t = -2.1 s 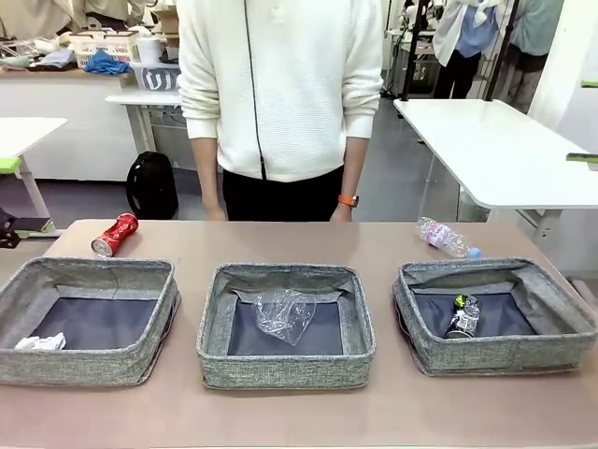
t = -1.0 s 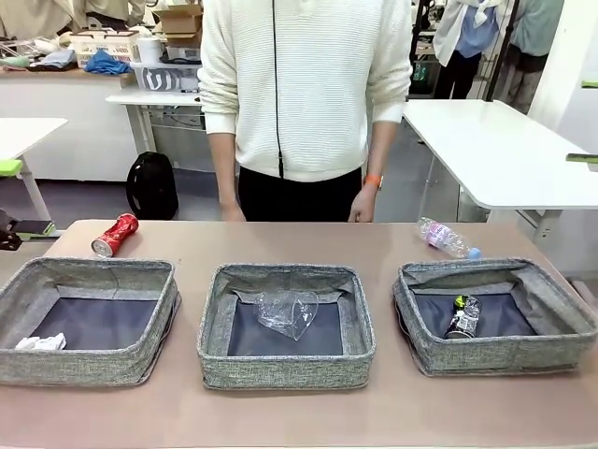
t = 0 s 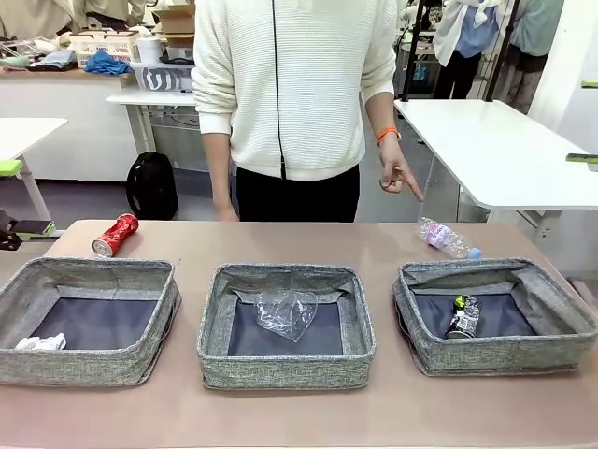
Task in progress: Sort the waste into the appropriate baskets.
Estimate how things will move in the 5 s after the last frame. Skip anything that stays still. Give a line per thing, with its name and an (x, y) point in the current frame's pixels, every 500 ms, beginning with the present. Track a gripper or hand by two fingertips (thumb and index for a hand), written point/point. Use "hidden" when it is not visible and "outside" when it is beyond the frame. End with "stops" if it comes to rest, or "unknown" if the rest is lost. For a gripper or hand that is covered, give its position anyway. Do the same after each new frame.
clear plastic bottle with blue cap: (447, 239) (447, 239) (447, 239) (447, 239) (447, 239) (447, 239) (447, 239) (447, 239) (448, 239) (448, 238) (464, 220)
hand on the right: (384, 184)/(421, 200) (382, 184)/(419, 201) (381, 183)/(417, 201) (378, 182)/(414, 200) (378, 182)/(413, 200) (376, 183)/(411, 200) (375, 183)/(410, 201) (375, 183)/(408, 203) (375, 183)/(409, 202) (375, 183)/(410, 202) (369, 184)/(383, 197)
robot's right gripper: (566, 152)/(580, 85) (564, 159)/(571, 95) (520, 181)/(489, 153) (515, 177)/(481, 167) (499, 205)/(467, 205) (477, 223)/(449, 227) (458, 232)/(433, 238) (455, 233)/(435, 238) (450, 236)/(437, 239) (447, 236)/(440, 237) (455, 232)/(448, 233)

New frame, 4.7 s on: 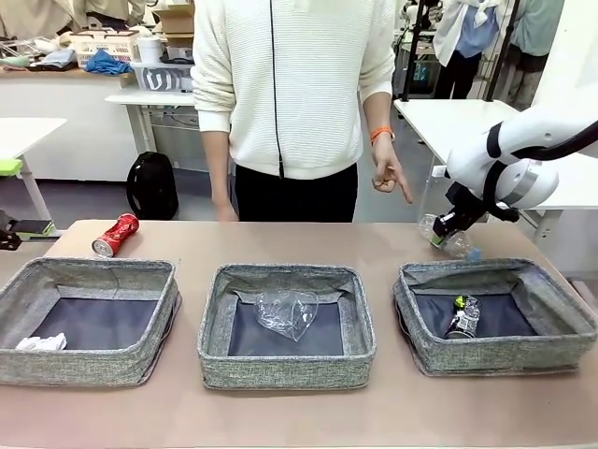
clear plastic bottle with blue cap: (448, 238) (475, 209) (491, 192) (495, 184) (481, 167) (409, 123) (362, 96) (343, 67) (324, 38) (314, 52) (306, 77)
hand on the left: (236, 231)/(229, 245) (234, 233)/(226, 246) (221, 235)/(213, 248) (217, 235)/(209, 248) (216, 236)/(208, 249) (228, 235)/(221, 249) (242, 233)/(235, 246) stops
hand on the right: (377, 183)/(411, 202) (364, 184)/(364, 194) (334, 231)/(341, 244) (331, 231)/(338, 244) (330, 232)/(337, 245) (338, 234)/(344, 247) (347, 235)/(352, 248) stops
robot's right gripper: (447, 236)/(441, 237) (472, 210)/(465, 210) (490, 188)/(479, 186) (496, 182)/(486, 180) (487, 171)/(476, 169) (413, 131)/(401, 131) (365, 112)/(352, 115) (330, 67)/(315, 69) (321, 56)/(306, 56) (314, 79)/(299, 79) (305, 95)/(291, 95)

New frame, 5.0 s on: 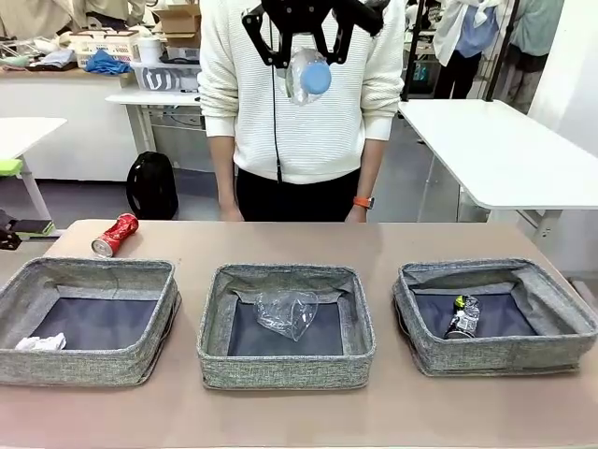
clear plastic bottle with blue cap: (306, 77) (306, 78) (306, 79) (306, 80) (306, 80) (306, 80) (299, 86) (294, 150) (304, 222) (309, 243) (311, 247)
hand on the right: (344, 237)/(350, 250) (344, 237)/(350, 250) (344, 237)/(350, 250) (336, 230)/(345, 246) (317, 214)/(330, 237) (298, 198)/(315, 228) (291, 191)/(310, 224) (291, 191)/(309, 224) (289, 190)/(308, 224) (289, 190)/(307, 224) (296, 196)/(312, 227)
robot's right gripper: (305, 95)/(291, 95) (306, 97)/(291, 98) (306, 97)/(291, 98) (306, 97)/(291, 98) (306, 97)/(291, 98) (306, 97)/(291, 98) (305, 98)/(290, 99) (260, 160)/(246, 161) (308, 230)/(297, 230) (301, 249)/(290, 249) (316, 246)/(278, 247)

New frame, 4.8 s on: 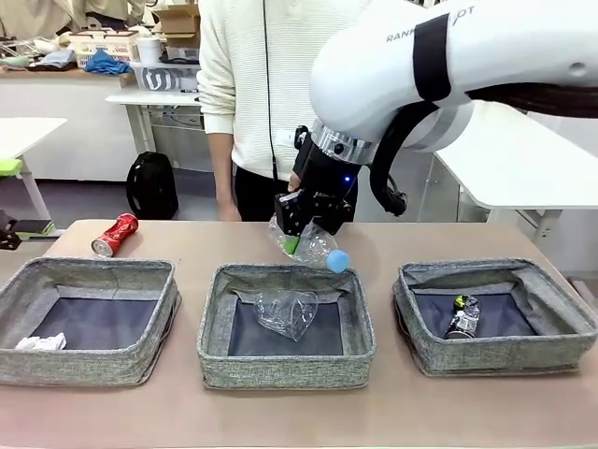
clear plastic bottle with blue cap: (307, 242) (317, 255) (327, 267) (337, 280) stops
crushed clear plastic cup: (286, 313) (281, 310) (275, 307) (270, 303) stops
hand on the left: (240, 232)/(233, 245) (239, 233)/(231, 246) (237, 233)/(230, 246) (235, 234)/(228, 247) (221, 236)/(213, 249) (217, 236)/(210, 249) (217, 235)/(209, 248) (227, 234)/(220, 247) (234, 233)/(226, 246) (232, 223)/(223, 234) (193, 194)/(163, 204)
hand on the right: (290, 190)/(307, 224) (305, 204)/(319, 232) (320, 219)/(330, 239) (335, 233)/(342, 246) (332, 233)/(338, 246) (330, 233)/(337, 246) (327, 234)/(333, 247) (335, 235)/(341, 248) stops
robot's right gripper: (313, 245)/(278, 245) (312, 249)/(282, 250) (320, 246)/(275, 246) (308, 246)/(265, 239) (333, 213)/(311, 161) (433, 224)/(431, 163) (502, 242)/(516, 184) (506, 250)/(522, 198) stops

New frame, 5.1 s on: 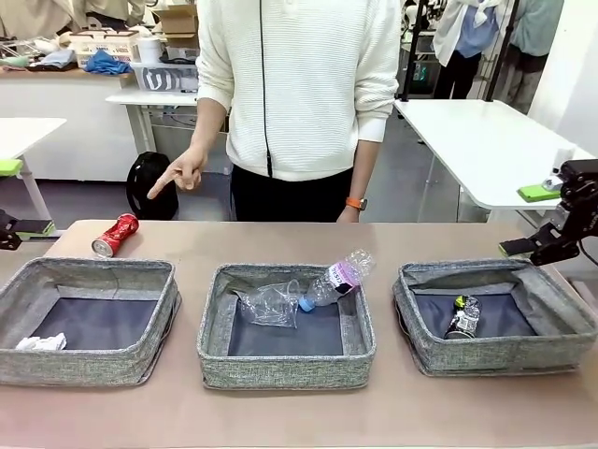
robot's left gripper: (15, 173)/(46, 226) (15, 173)/(46, 226) (31, 192)/(47, 235) (60, 220)/(36, 222) (63, 221)/(35, 215) (84, 210)/(57, 205) (99, 217)/(75, 215) (131, 232)/(108, 230) (131, 239)/(106, 234) (124, 241)/(115, 240) (119, 240)/(118, 239)

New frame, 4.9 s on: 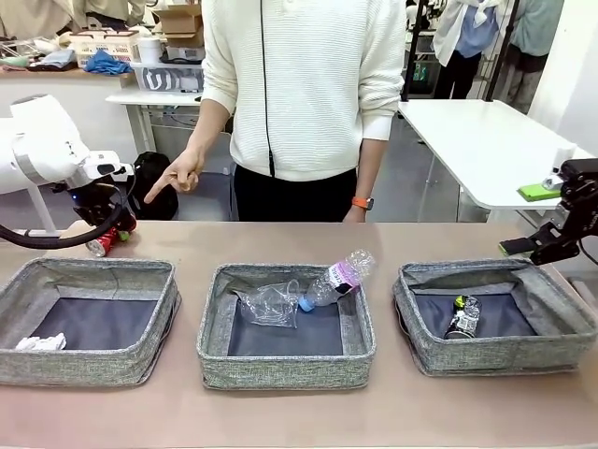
dented red soda can: (110, 235) (86, 217) (62, 200) (38, 182) (38, 181) (94, 143) (235, 107) (285, 86) (308, 68) stops
hand on the left: (181, 191)/(146, 202) (193, 205)/(167, 216) (206, 218)/(189, 231) (218, 232)/(210, 245) (214, 233)/(206, 246) (217, 233)/(209, 246) (237, 232)/(230, 245) (242, 232)/(235, 245) stops
hand on the right: (343, 236)/(349, 249) (335, 234)/(342, 248) (328, 233)/(335, 246) (320, 231)/(327, 245) (320, 233)/(326, 246) (326, 234)/(333, 247) (341, 235)/(347, 248) (344, 234)/(350, 247) stops
robot's left gripper: (124, 240)/(113, 238) (122, 242)/(114, 241) (106, 228)/(96, 228) (68, 178)/(53, 181) (65, 180)/(51, 183) (110, 161)/(91, 163) (248, 120)/(228, 123) (326, 93)/(306, 100) (322, 87)/(303, 93) stops

